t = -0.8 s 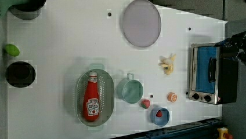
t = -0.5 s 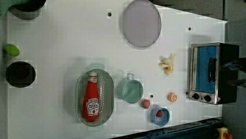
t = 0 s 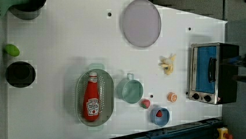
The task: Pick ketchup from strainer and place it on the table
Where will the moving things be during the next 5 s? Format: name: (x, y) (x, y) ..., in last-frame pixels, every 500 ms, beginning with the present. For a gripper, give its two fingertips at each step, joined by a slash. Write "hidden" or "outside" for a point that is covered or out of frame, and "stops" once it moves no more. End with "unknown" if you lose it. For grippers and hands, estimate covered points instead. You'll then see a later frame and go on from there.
red ketchup bottle: (91, 98) (91, 98) (91, 98) (91, 98) (91, 98) (91, 98) (93, 103) (101, 104) (115, 100) (141, 79) (175, 61)
green oval strainer: (95, 97) (95, 97) (95, 97) (95, 97) (95, 97) (95, 97) (95, 101) (95, 104) stops
black robot gripper: (221, 62)/(232, 78) (169, 79)/(175, 91) (116, 97)/(119, 105) (91, 100)/(92, 104) (88, 96)/(88, 99) (86, 93)/(87, 97) (88, 96)/(89, 99) (98, 98)/(98, 102) (110, 97)/(110, 100) (138, 74)/(143, 79) (176, 52)/(184, 62)

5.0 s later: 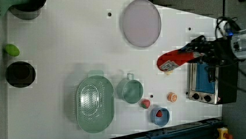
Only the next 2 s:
red ketchup bottle: (178, 60) (189, 64) (178, 66) (166, 70) (157, 61)
black robot gripper: (179, 50)/(187, 61) (191, 56)/(199, 66) (179, 60)/(185, 69) (166, 64)/(173, 73) (167, 62)/(178, 71)

